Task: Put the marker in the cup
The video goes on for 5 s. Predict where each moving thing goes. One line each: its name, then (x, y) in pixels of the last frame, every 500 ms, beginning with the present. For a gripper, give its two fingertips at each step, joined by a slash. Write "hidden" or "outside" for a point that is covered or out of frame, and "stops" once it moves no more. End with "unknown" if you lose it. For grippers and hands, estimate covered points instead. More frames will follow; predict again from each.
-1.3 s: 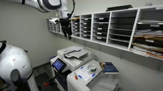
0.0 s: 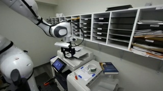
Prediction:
marker with orange cap: (76, 76) (76, 76) (76, 76) (76, 76) (76, 76) (76, 76) (75, 75) (77, 72) (81, 68) (85, 64) (88, 63)
gripper: (72, 57)/(65, 56) (72, 61)/(65, 60) (74, 64)/(66, 64) (75, 69)/(68, 70) (78, 72)/(72, 73) (77, 73)/(73, 73) (74, 72)/(73, 73) (77, 68)/(76, 68) (82, 64)/(81, 64) (86, 60)/(85, 60) (88, 58)/(87, 58)

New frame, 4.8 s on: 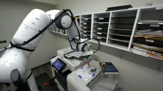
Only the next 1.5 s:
marker with orange cap: (88, 62) (89, 64) (90, 65) (91, 66)
gripper: (88, 58)/(87, 58) (90, 59)/(89, 60) (92, 61)/(89, 62) (91, 60)/(85, 60)

